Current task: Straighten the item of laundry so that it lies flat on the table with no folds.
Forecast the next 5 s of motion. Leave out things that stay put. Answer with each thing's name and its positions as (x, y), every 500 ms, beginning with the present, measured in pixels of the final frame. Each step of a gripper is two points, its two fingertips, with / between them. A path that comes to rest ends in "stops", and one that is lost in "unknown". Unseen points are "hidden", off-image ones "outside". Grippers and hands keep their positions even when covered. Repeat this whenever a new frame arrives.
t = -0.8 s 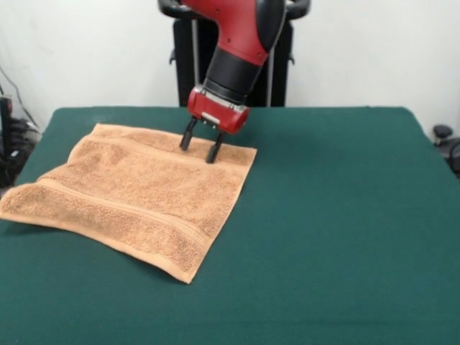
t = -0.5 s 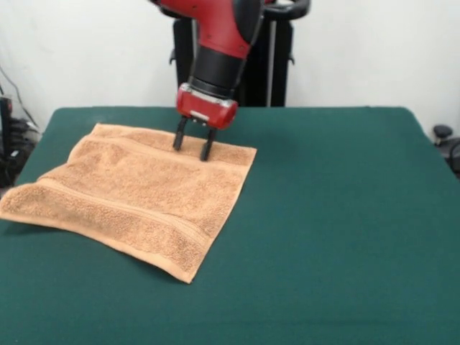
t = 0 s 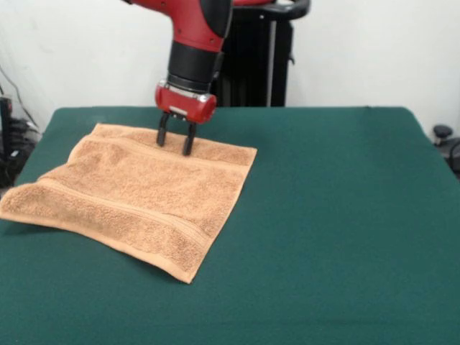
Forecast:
orange towel: (142, 192) (147, 194) (147, 194) (147, 194) (147, 194) (147, 194) (151, 194) (157, 193) (159, 193) stops
gripper: (182, 154)/(164, 147) (199, 158)/(180, 151) (199, 159)/(180, 152) (199, 160)/(181, 152) (200, 160)/(181, 152) (200, 160)/(182, 152) (206, 160)/(188, 152) (216, 159)/(197, 152) (218, 158)/(199, 151) (220, 157)/(201, 150) (221, 158)/(203, 149)

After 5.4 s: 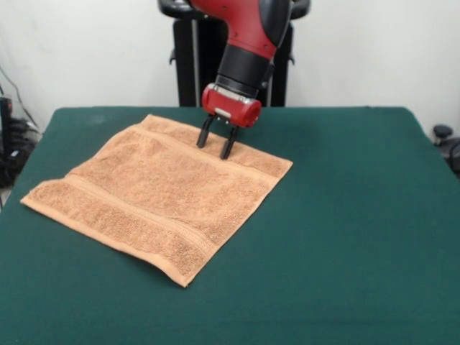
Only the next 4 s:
orange towel: (162, 191) (162, 191) (162, 191) (164, 190) (167, 190) (175, 188) (180, 188) stops
gripper: (221, 157)/(205, 149) (222, 157)/(205, 149) (222, 157)/(206, 149) (224, 157)/(208, 149) (229, 157)/(213, 148) (237, 156)/(221, 148) (241, 155)/(224, 147) stops

